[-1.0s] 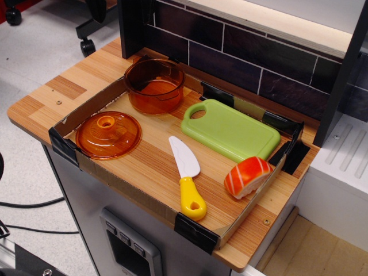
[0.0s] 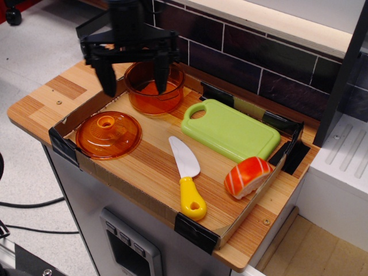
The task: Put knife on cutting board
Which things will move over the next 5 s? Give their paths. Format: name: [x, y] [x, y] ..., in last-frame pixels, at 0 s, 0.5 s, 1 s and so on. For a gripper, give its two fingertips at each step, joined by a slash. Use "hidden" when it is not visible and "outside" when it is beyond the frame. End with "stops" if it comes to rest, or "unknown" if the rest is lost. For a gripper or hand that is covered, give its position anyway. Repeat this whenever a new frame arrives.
toy knife with yellow handle: [187, 178] [187, 178] [187, 178] [187, 178] [187, 178] [186, 177] [179, 170] [175, 158] [171, 146] [202, 102] [223, 106]
black robot gripper: [111, 96]/[161, 93] [119, 135]/[171, 130] [133, 167]/[185, 167] [138, 190]/[189, 196] [150, 193]/[201, 199] [151, 198]/[200, 206] [151, 196]/[197, 204] [153, 183]/[190, 188] [155, 170]/[183, 171] [196, 129]/[221, 118] [239, 128]/[253, 112]

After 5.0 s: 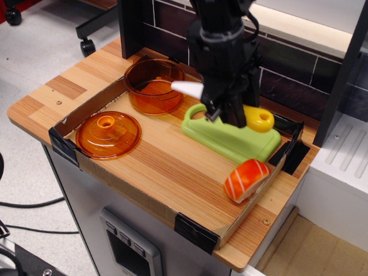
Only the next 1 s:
toy knife with yellow handle: [223, 106] [221, 110] [220, 114]
black robot gripper: [239, 128]/[253, 112] [239, 130]/[250, 114] [238, 131]/[246, 116]

